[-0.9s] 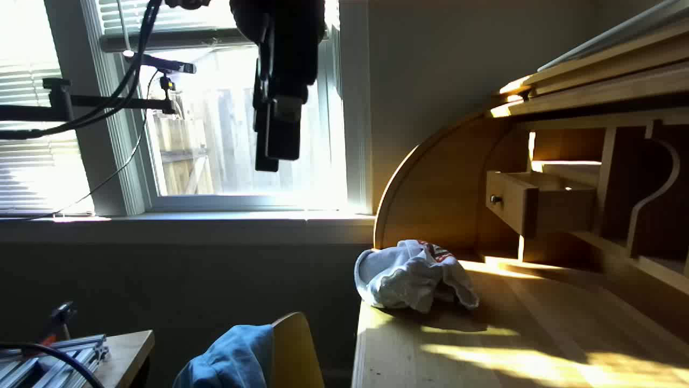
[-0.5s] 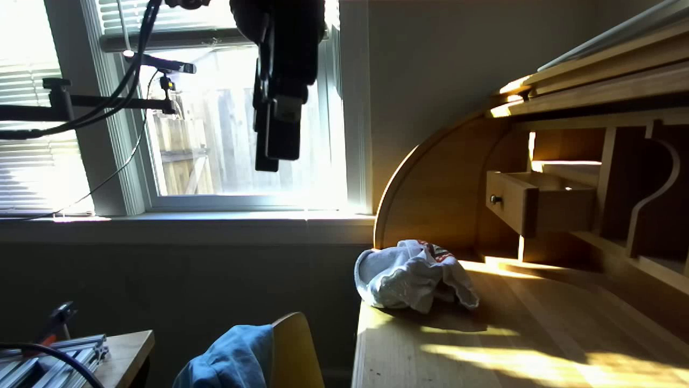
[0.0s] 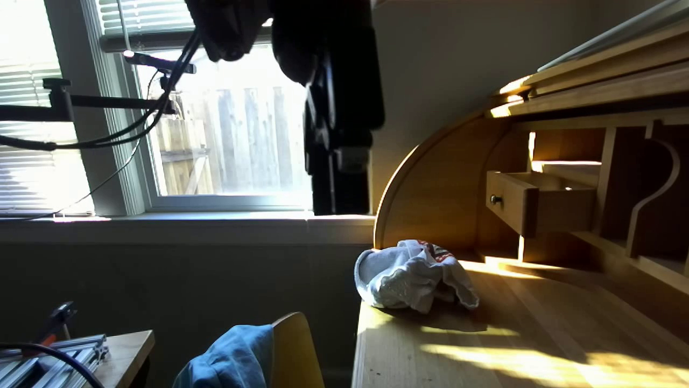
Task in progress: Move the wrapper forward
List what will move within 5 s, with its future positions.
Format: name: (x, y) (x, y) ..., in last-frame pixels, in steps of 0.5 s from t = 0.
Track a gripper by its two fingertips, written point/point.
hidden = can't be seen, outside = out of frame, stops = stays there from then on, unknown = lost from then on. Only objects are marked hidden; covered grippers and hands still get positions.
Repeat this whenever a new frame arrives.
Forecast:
gripper: (348, 215)/(325, 216) (490, 335)/(446, 296) (633, 387)/(548, 335) outside/(548, 345) outside/(602, 383) outside outside outside outside outside outside

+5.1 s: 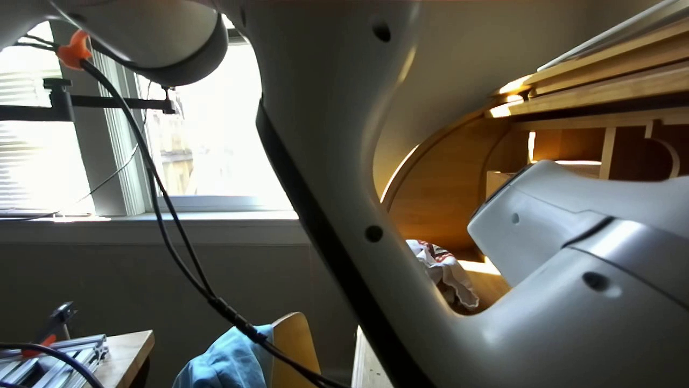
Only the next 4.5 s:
shiny dark foil wrapper: hidden hidden hidden hidden (533, 368) (523, 375) (514, 383) stops
gripper: outside outside outside outside (521, 333)/(521, 333) (509, 330)/(509, 330) (501, 361)/(500, 358) (506, 355)/(504, 331) (471, 289)/(494, 271) (460, 239)/(488, 231)

